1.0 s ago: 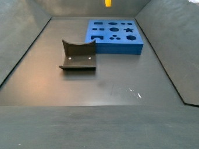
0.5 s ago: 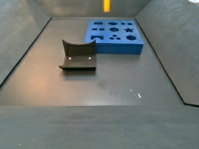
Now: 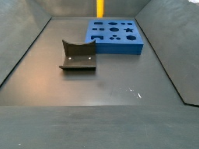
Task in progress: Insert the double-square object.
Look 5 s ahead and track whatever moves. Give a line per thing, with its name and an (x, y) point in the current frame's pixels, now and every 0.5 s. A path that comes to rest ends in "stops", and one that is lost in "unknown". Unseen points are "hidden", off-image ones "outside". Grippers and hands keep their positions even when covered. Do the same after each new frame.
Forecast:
yellow double-square peg: (100, 8) (98, 10) (98, 12) (99, 12) (99, 12) (96, 12) (97, 13) (98, 13) (99, 14) (99, 14) (98, 17)

